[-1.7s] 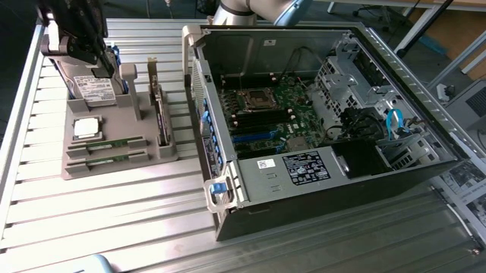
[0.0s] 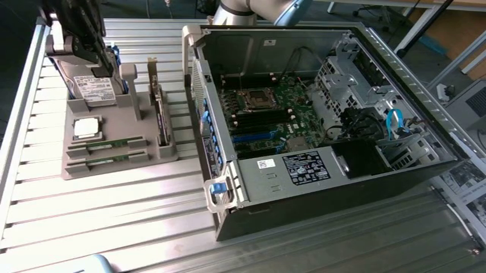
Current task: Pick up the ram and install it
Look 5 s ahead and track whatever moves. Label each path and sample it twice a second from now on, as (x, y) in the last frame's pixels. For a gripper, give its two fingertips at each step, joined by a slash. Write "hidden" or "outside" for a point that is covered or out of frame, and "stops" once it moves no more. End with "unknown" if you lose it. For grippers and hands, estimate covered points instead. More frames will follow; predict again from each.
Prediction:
gripper: (106, 73)/(106, 73) (98, 74)/(98, 74) (89, 75)/(89, 75) (83, 75)/(83, 75) (78, 75)/(78, 75) (73, 75)/(73, 75) (73, 75)/(73, 75) (79, 76)/(79, 76) (82, 76)/(82, 76) (83, 75)/(82, 77) (84, 69)/(80, 82)

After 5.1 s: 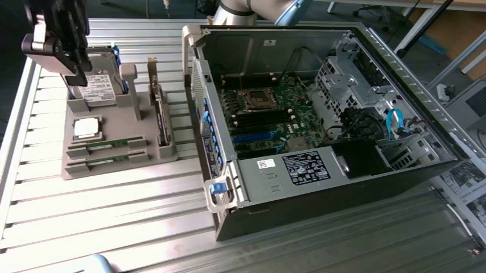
gripper: (84, 69)/(80, 82) (84, 69)/(80, 83) (85, 71)/(81, 84) (85, 72)/(81, 85) (86, 73)/(82, 87) (86, 74)/(82, 87) (86, 75)/(83, 88) stops

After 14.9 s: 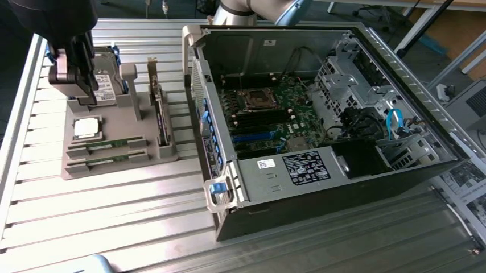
gripper: (91, 89)/(89, 102) (91, 90)/(90, 103) (92, 92)/(91, 105) (92, 93)/(91, 106) (92, 94)/(91, 106) (93, 94)/(92, 107) (95, 99)/(94, 112) stops

